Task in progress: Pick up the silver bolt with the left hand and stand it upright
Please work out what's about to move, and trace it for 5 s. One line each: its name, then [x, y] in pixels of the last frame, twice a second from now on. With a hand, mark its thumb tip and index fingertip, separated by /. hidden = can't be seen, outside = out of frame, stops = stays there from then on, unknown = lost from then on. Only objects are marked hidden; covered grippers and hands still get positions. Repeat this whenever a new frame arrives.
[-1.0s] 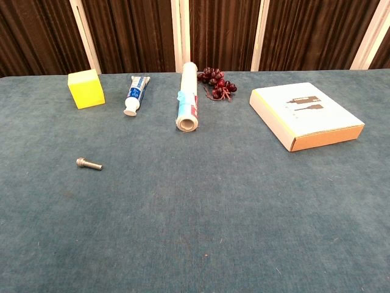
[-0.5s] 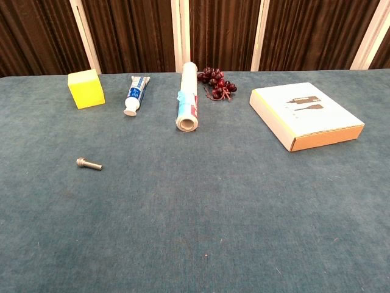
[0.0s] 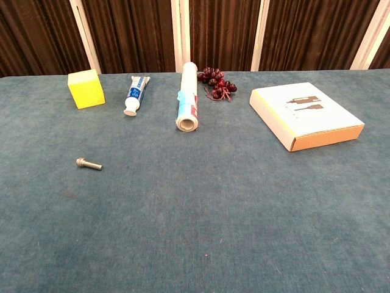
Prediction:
left robot hand: outside outside [28, 140]/[64, 109] [59, 157]/[86, 131] [79, 169]/[98, 148] [88, 172]/[102, 156] [90, 172]/[101, 159] [92, 174]/[99, 162] [93, 173]/[98, 163] stops

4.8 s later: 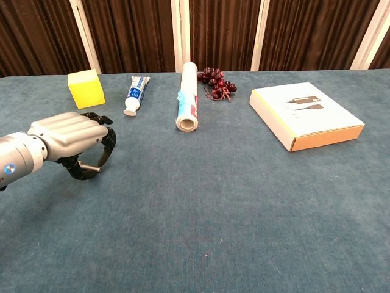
silver bolt: [87, 167] [87, 165] [94, 148] [89, 145] [84, 145] [79, 155] [76, 161] [72, 164] [69, 166] stops
left robot hand: [94, 174]/[99, 166] [94, 173]/[96, 167] [93, 150]/[96, 144] [88, 145]/[89, 138] [82, 143]/[82, 135] [76, 152]/[77, 145] [72, 157]/[73, 151] [67, 159]/[72, 152] [61, 157]/[75, 142] outside outside

